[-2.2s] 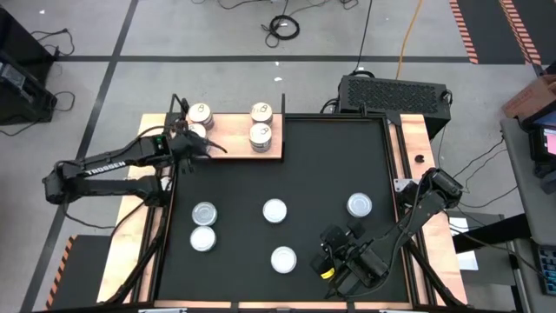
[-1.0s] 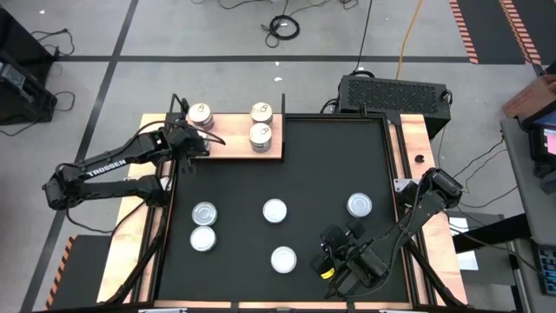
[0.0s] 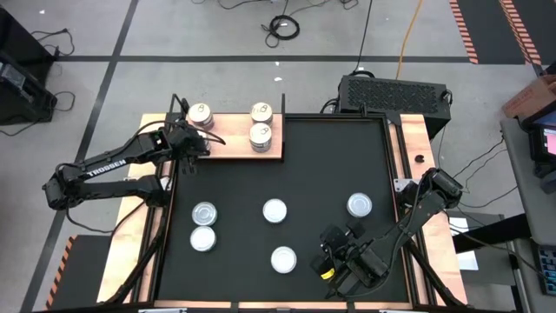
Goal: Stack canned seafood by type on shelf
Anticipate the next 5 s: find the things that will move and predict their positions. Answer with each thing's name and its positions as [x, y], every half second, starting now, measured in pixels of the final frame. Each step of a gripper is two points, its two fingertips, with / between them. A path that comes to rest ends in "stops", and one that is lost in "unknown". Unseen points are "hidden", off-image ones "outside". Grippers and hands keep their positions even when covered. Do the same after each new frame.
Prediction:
silver seafood can: [203, 238] [203, 238] [203, 238] [203, 238] [204, 238] [205, 235] [207, 233] [212, 231] [217, 230] [221, 218] [225, 188]
left gripper: [186, 132]/[209, 150] [193, 139]/[214, 161] [199, 177]/[213, 209] [193, 218]/[212, 243] [188, 230]/[211, 247] [190, 230]/[211, 245] [194, 230]/[213, 243] [199, 229]/[218, 242] [204, 228]/[222, 241] [209, 215]/[226, 229] [213, 184]/[230, 199]
right gripper: [321, 243]/[312, 264] [311, 235]/[306, 263] [293, 228]/[294, 261] [283, 225]/[288, 260] stops

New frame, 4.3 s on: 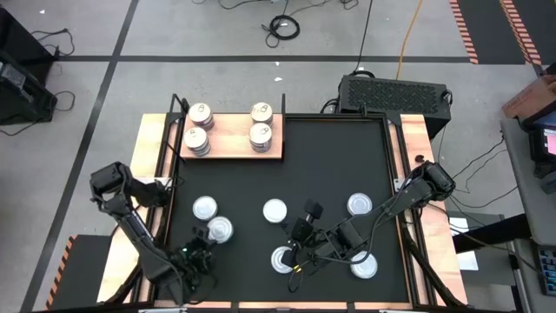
silver seafood can: [220, 230] [223, 200] [227, 170] [230, 146] [230, 132] [231, 125] hidden hidden hidden [232, 124] [232, 124]
left gripper: [207, 228]/[225, 241] [211, 196]/[229, 211] [216, 165]/[232, 181] [220, 140]/[236, 157] [221, 125]/[238, 141] [222, 118]/[241, 133] [222, 116]/[242, 131] [221, 116]/[243, 131] [217, 118]/[240, 136] [212, 149]/[234, 173] [205, 193]/[228, 218]
right gripper: [281, 225]/[286, 260] [281, 224]/[285, 259] [281, 223]/[285, 259] [281, 222]/[285, 258] [281, 222]/[286, 258] [281, 217]/[285, 253] [278, 208]/[281, 243] [277, 206]/[281, 241] [277, 206]/[281, 241] [275, 209]/[279, 243] [264, 220]/[273, 251]

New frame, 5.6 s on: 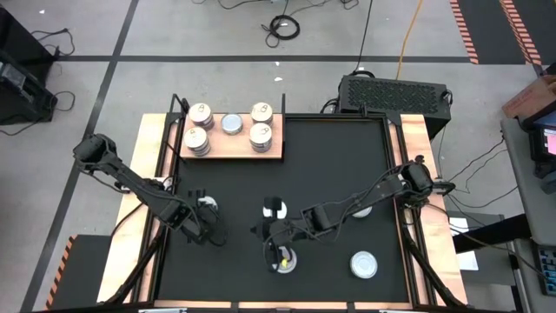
silver seafood can: [205, 208] [205, 208] [209, 204] [216, 195] [224, 176] hidden hidden hidden hidden [229, 143] [229, 143]
left gripper: [195, 197]/[221, 217] [195, 201]/[215, 216] [199, 198]/[218, 213] [205, 190]/[224, 205] [213, 171]/[231, 187] [217, 151]/[234, 166] [218, 136]/[235, 151] [220, 136]/[237, 152] [216, 135]/[240, 154] [240, 163]/[249, 191] [265, 197]/[273, 227]
right gripper: [251, 230]/[266, 258] [251, 230]/[266, 258] [251, 230]/[266, 258] [253, 230]/[266, 258] [256, 229]/[267, 257] [260, 227]/[269, 255] [262, 224]/[270, 252] [263, 222]/[271, 250] [263, 222]/[271, 250] [276, 218]/[281, 246] [283, 228]/[292, 255]

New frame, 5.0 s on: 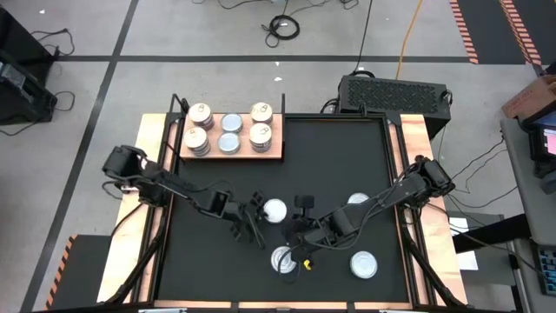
silver seafood can: [275, 211] [275, 211] [272, 208] [253, 181] [234, 142] [231, 121] stops
left gripper: [265, 197]/[273, 227] [267, 200]/[274, 223] [263, 199]/[271, 221] [244, 173]/[253, 194] [223, 135]/[239, 154] [221, 114]/[239, 130] [221, 113]/[239, 129] [222, 114]/[242, 130] [219, 112]/[244, 130] [232, 147]/[248, 169] [247, 197]/[256, 223]
right gripper: [283, 228]/[292, 255] [283, 228]/[292, 255] [283, 228]/[292, 255] [283, 228]/[293, 255] [283, 224]/[293, 253] [292, 203]/[307, 233] [295, 201]/[311, 230] stops

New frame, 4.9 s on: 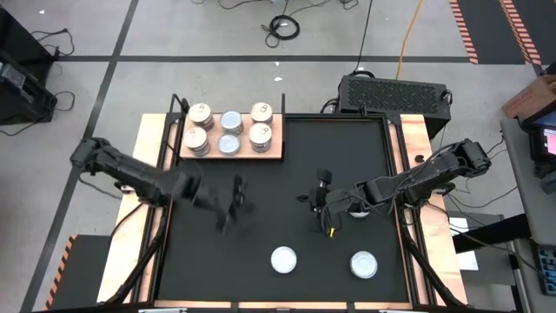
silver seafood can: [283, 259] [283, 259] [283, 259] [283, 259] [283, 256] [283, 239] [257, 194] [231, 154] [226, 142] stops
left gripper: [244, 183]/[252, 208] [260, 224]/[267, 252] [277, 243]/[280, 274] [278, 246]/[281, 272] [277, 245]/[281, 269] [275, 228]/[280, 252] [247, 185]/[256, 207] [220, 146]/[233, 167] [215, 135]/[231, 153] [217, 134]/[233, 152] [222, 141]/[237, 161]
right gripper: [295, 198]/[312, 228] [294, 209]/[316, 239] [296, 223]/[323, 253] [296, 223]/[322, 253] [296, 223]/[322, 253] [296, 223]/[322, 253] [297, 223]/[322, 253] [297, 222]/[322, 253] [297, 222]/[322, 253] [297, 222]/[322, 253] [303, 216]/[323, 246]

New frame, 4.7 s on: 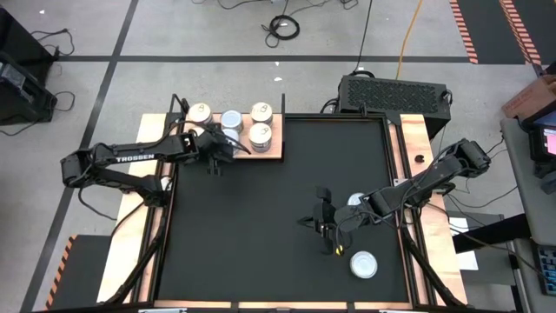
silver seafood can: [359, 205] hidden hidden hidden [346, 214] [321, 226] [296, 242] [294, 244] [294, 243] [292, 238] [285, 232]
left gripper: [217, 134]/[234, 152] [225, 146]/[240, 167] [232, 158]/[246, 181] [237, 177]/[250, 202] [240, 198]/[254, 223] [249, 214]/[260, 240] [273, 226]/[283, 251] [286, 231]/[293, 256] [285, 232]/[293, 256] [283, 228]/[291, 251] [276, 223]/[285, 245]
right gripper: [297, 222]/[322, 253] [307, 212]/[323, 242] [316, 202]/[324, 230] [326, 202]/[334, 227] [335, 204]/[345, 226] [315, 216]/[326, 237] [297, 230]/[306, 251] [296, 231]/[304, 252] [297, 230]/[306, 252] [305, 220]/[310, 249] [314, 214]/[317, 245]

